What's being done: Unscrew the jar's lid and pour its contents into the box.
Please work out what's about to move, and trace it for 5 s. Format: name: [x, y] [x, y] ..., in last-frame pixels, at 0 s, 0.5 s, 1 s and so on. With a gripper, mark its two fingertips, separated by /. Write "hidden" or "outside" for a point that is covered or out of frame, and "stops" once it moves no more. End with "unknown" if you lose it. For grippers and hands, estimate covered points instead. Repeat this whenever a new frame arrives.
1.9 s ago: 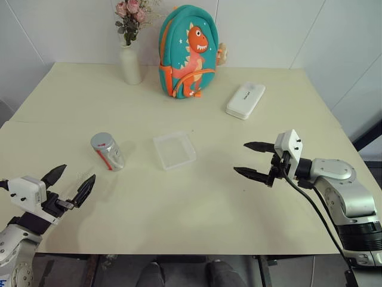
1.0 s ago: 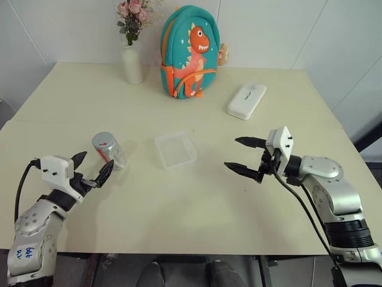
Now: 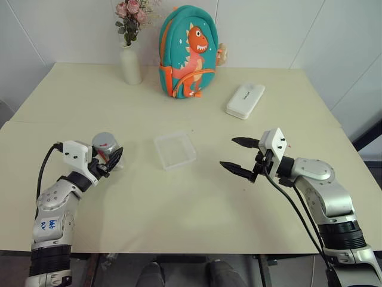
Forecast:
silver jar with red stripe: [110, 153] [114, 143] [135, 138] [164, 137] [181, 137] [181, 145] [186, 149] [186, 149] [187, 148] [189, 147] [186, 150]
gray round lid with red arrow: [103, 141] [108, 130] [130, 122] [161, 119] [180, 119] [181, 128] [187, 132] [187, 131] [188, 131] [189, 130] [186, 132]
left gripper: [103, 142]/[123, 147] [111, 132]/[126, 138] [134, 126]/[148, 135] [165, 124]/[176, 136] [184, 123]/[193, 138] [186, 132]/[190, 149] [191, 136]/[196, 154] [192, 135]/[197, 154] [193, 135]/[198, 154] [194, 134]/[199, 152] [191, 137]/[196, 155]
right gripper: [231, 139]/[219, 162] [226, 118]/[210, 140] [208, 105]/[188, 124] [192, 103]/[170, 121] [182, 103]/[159, 122] [177, 116]/[162, 132] [175, 120]/[168, 139] [173, 119]/[167, 147] [167, 115]/[160, 145] [166, 111]/[158, 142] [173, 113]/[165, 143]

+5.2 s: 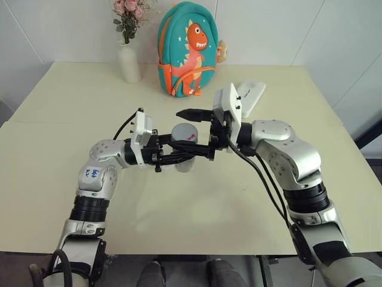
right gripper: [175, 114]/[168, 143] [191, 117]/[183, 145] [184, 114]/[175, 141] [173, 113]/[164, 142] [179, 115]/[170, 143] [193, 121]/[184, 149] [200, 125]/[192, 153] [184, 112]/[174, 139] [173, 113]/[163, 141] [177, 114]/[167, 142] [185, 116]/[174, 143]

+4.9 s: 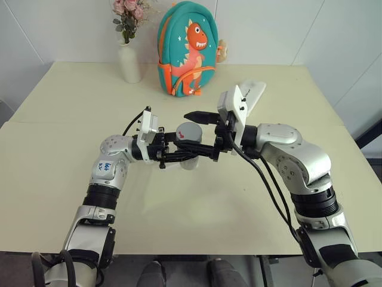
gray round lid with red arrow: [189, 132] [189, 132] [189, 134] [190, 134] [190, 135] [189, 130] [189, 131] [188, 132] [184, 132] [183, 131] [210, 116]
right gripper: [183, 116]/[173, 142] [188, 118]/[178, 144] [182, 120]/[173, 148] [180, 121]/[171, 148] [178, 124]/[173, 145] [176, 121]/[172, 141] [175, 122]/[172, 142] [174, 123]/[173, 143] [170, 123]/[168, 143] [168, 122]/[166, 143] [199, 106]/[192, 126]

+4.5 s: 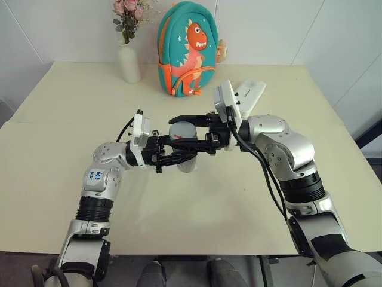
silver jar with red stripe: [185, 150] [185, 145] [185, 140] [159, 126] [145, 123] [150, 119] [165, 121] [175, 115] [170, 118] [154, 125] [138, 131]
gray round lid with red arrow: [183, 131] [210, 116] [238, 102] [259, 142] [250, 168] [248, 171] [249, 171] [249, 171] [249, 171] [247, 170] [246, 169]
oblong brown pellet: hidden hidden hidden hidden hidden hidden hidden hidden [175, 153] [173, 149] [171, 145]
small dark brown pellet: hidden hidden hidden hidden hidden hidden hidden hidden [177, 163] [180, 161] [183, 158]
left gripper: [190, 137]/[198, 154] [190, 132]/[198, 149] [190, 127]/[198, 145] [164, 116]/[172, 130] [149, 112]/[159, 125] [153, 110]/[160, 123] [171, 111]/[169, 127] [180, 115]/[187, 115] [178, 120]/[183, 123] [157, 121]/[166, 125] [135, 123]/[149, 127]
right gripper: [168, 122]/[166, 143] [199, 106]/[192, 126] [229, 91]/[219, 109] [255, 133]/[242, 143] [252, 159]/[236, 166] [254, 158]/[237, 172] [251, 152]/[241, 179] [247, 152]/[236, 176] [246, 148]/[235, 173] [245, 145]/[235, 170] [243, 141]/[234, 167]

